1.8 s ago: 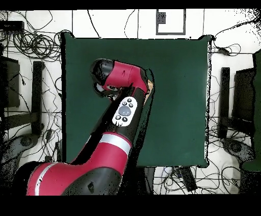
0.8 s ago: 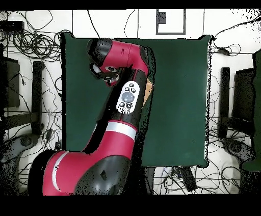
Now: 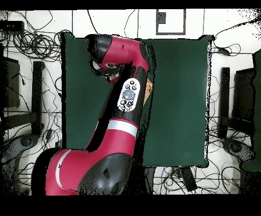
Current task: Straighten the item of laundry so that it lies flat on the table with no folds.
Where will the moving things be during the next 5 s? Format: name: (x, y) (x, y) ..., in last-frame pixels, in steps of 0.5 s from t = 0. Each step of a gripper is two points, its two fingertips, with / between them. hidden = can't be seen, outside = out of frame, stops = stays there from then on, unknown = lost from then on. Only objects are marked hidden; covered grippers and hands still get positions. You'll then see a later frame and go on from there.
gripper: (113, 76)/(116, 82) (110, 75)/(114, 81) (109, 73)/(113, 80) (112, 72)/(116, 78) (114, 70)/(118, 77) (114, 69)/(117, 76) (115, 72)/(116, 79) (113, 72)/(112, 79) (111, 74)/(111, 81) (111, 76)/(111, 83) (114, 76)/(113, 82)

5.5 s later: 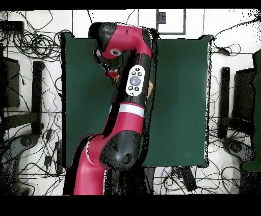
gripper: (116, 75)/(116, 82) (119, 75)/(118, 82) (119, 73)/(118, 80) (117, 74)/(116, 80) (117, 72)/(117, 79) (118, 72)/(117, 79) (118, 73)/(118, 79) (125, 74)/(124, 80) (130, 71)/(129, 78) stops

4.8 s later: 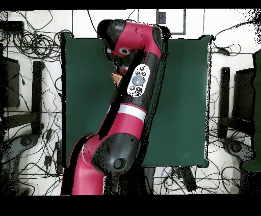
gripper: (130, 71)/(129, 78) (130, 68)/(129, 76) (128, 70)/(127, 77) (126, 73)/(125, 80) (124, 78)/(123, 85) (125, 78)/(124, 84) (125, 78)/(124, 85) (125, 78)/(124, 85) (123, 78)/(122, 84) (123, 78)/(122, 85) (123, 81)/(123, 82)

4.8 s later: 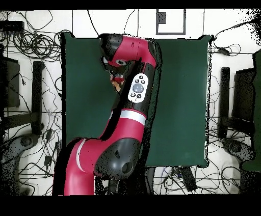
orange cloth: (133, 94) (133, 94) (133, 94) (133, 94) (134, 93) (135, 94) (135, 96) (135, 97) (136, 99) stops
gripper: (123, 79)/(123, 84) (124, 82)/(124, 82) (124, 82)/(124, 82) (123, 81)/(123, 81) (128, 77)/(128, 77) (131, 77)/(131, 77) (129, 85)/(129, 85) (129, 87)/(129, 87) (132, 87)/(131, 95) (131, 88)/(130, 96) (132, 90)/(131, 98)

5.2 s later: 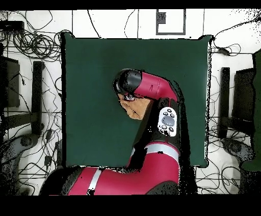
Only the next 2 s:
orange cloth: (136, 101) (136, 101) (137, 102) (139, 103) (140, 104)
gripper: (132, 90)/(131, 98) (133, 92)/(132, 99) (136, 92)/(135, 100) (141, 92)/(140, 100) (152, 93)/(151, 101)

